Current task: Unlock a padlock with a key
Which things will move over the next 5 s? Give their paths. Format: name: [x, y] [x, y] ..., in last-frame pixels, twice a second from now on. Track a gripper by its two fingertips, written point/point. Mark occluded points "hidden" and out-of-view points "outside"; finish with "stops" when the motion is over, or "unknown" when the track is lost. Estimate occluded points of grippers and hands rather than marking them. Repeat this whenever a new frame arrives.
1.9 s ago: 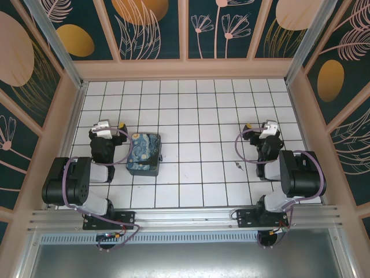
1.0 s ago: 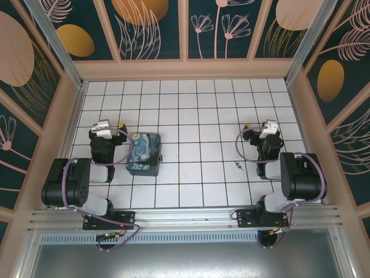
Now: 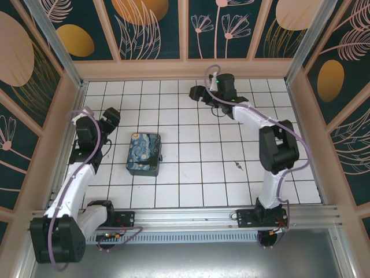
blue Starry Night tin box: [144, 154] [144, 154] [154, 151] [158, 150] [158, 150] [158, 150] [158, 150] [167, 148] [175, 145] [182, 144] [182, 144]
small blue padlock: [161, 158] [161, 158] [168, 160] [170, 160] [171, 160] [171, 160] [171, 160] [175, 160] [179, 160] [182, 159] [182, 159]
robot's left gripper: [103, 122]/[113, 110] [117, 149]/[125, 136] [145, 132]/[155, 122] [149, 108]/[163, 98] [137, 129]/[150, 118] [134, 155]/[146, 143] [139, 160]/[152, 147] [151, 142]/[164, 130] [161, 140]/[173, 129] [160, 133]/[173, 123] [152, 127]/[167, 118]
robot's right gripper: [190, 92]/[203, 94] [165, 99]/[176, 102] [181, 116]/[193, 119] [188, 116]/[203, 119] [185, 118]/[200, 121] [173, 115]/[187, 117] [168, 118]/[181, 120] [177, 130]/[190, 133] [185, 129]/[199, 134] [199, 124]/[215, 131] [227, 148]/[241, 154]

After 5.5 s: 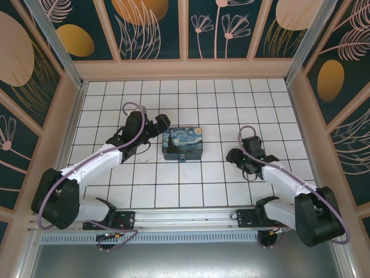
small silver keys on a ring: hidden hidden hidden hidden hidden hidden hidden [198, 111] [192, 109] [185, 106] [180, 105]
robot's left gripper: [150, 129]/[166, 119] [152, 130]/[167, 121] [154, 131]/[169, 122] [155, 131]/[169, 122] [155, 132]/[169, 122] [155, 132]/[170, 123] [164, 132]/[175, 122] [175, 125]/[175, 113] [179, 115]/[174, 104] stops
robot's right gripper: [230, 156]/[241, 162] [219, 164]/[229, 168] [225, 158]/[236, 162] [227, 162]/[236, 165] [230, 164]/[235, 166] [229, 163]/[229, 163] [218, 143]/[218, 143] [204, 116]/[205, 117] [192, 111]/[192, 111] [186, 104]/[186, 104] [178, 106]/[178, 106]

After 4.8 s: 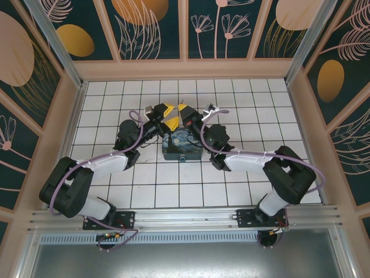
small silver keys on a ring: [180, 104] [179, 106] [180, 108] [180, 110] [181, 114] [182, 118] [182, 121] [182, 121] [181, 121] [181, 120] hidden
robot's left gripper: [178, 117]/[173, 106] [178, 116]/[174, 107] [176, 115]/[174, 110] [176, 114]/[175, 112] [176, 115]/[176, 114] [176, 113]/[177, 113] [179, 117]/[180, 117] [179, 116]/[179, 116] [179, 116]/[179, 116] [178, 115]/[179, 115] [174, 117]/[179, 110]
robot's right gripper: [180, 104]/[180, 104] [178, 106]/[178, 106] [181, 109]/[181, 109] [181, 110]/[181, 110] [188, 115]/[190, 120] [202, 116]/[206, 118] [191, 123]/[194, 122] [185, 122]/[188, 121] [182, 121]/[184, 120] [182, 119]/[182, 119] [186, 125]/[186, 125]

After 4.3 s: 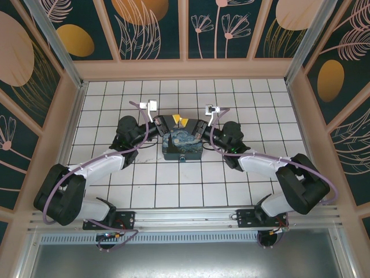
small silver keys on a ring: [181, 120] hidden hidden hidden hidden hidden hidden [171, 122] [170, 121] [169, 119] [168, 119]
robot's left gripper: [179, 116]/[179, 116] [175, 116]/[180, 113] [175, 127]/[178, 117] [175, 129]/[177, 122] [175, 129]/[177, 123] [176, 127]/[176, 125] [176, 126]/[176, 125] [172, 118]/[172, 118] [165, 115]/[165, 115] [164, 110]/[164, 110] [165, 108]/[165, 108]
robot's right gripper: [182, 119]/[182, 119] [185, 121]/[185, 121] [181, 126]/[181, 126] [179, 132]/[179, 132] [177, 131]/[177, 131] [176, 131]/[176, 131] [174, 133]/[178, 131] [185, 124]/[200, 124] [190, 124]/[196, 127] [178, 110]/[180, 113] [168, 113]/[168, 116]

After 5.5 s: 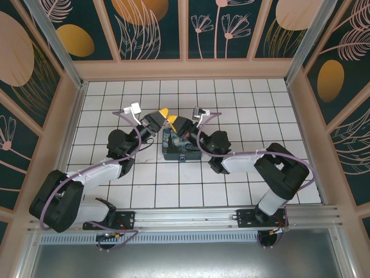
small silver keys on a ring: [168, 120] [173, 121] [178, 124] [178, 126] [178, 127] [178, 127] [178, 127] [177, 127] [179, 127] [180, 127] [179, 121]
robot's left gripper: [166, 109]/[166, 109] [167, 107]/[169, 105] [176, 120]/[178, 117] [177, 125]/[179, 121] [177, 125]/[179, 122] [178, 125]/[179, 122] [178, 124]/[179, 122] [178, 124]/[179, 123] [179, 123]/[179, 123] [178, 120]/[179, 120] [177, 113]/[177, 113]
robot's right gripper: [169, 116]/[169, 116] [176, 120]/[176, 120] [182, 126]/[182, 126] [182, 126]/[182, 126] [182, 126]/[182, 126] [182, 126]/[182, 126] [181, 127]/[181, 127] [180, 125]/[180, 125] [180, 125]/[180, 125] [192, 121]/[195, 123] [187, 122]/[189, 123]

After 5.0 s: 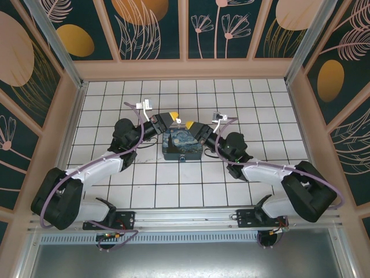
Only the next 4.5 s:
small silver keys on a ring: [179, 121] [179, 121] [177, 121] [177, 121] [177, 122] [178, 123] [184, 124] [191, 126] [191, 131] [188, 133]
robot's left gripper: [177, 113]/[177, 113] [177, 113]/[177, 113] [177, 113]/[177, 113] [176, 113]/[177, 113] [176, 113]/[177, 112] [177, 115]/[177, 115] [173, 116]/[176, 114] [153, 124]/[165, 119] [157, 155]/[167, 153] [168, 161]/[175, 161]
robot's right gripper: [187, 122]/[189, 123] [183, 118]/[184, 118] [179, 118]/[180, 118] [178, 119]/[179, 119] [179, 120]/[179, 120] [181, 122]/[181, 122] [184, 123]/[184, 123] [197, 126]/[197, 126] [191, 131]/[191, 131] [189, 133]/[189, 133]

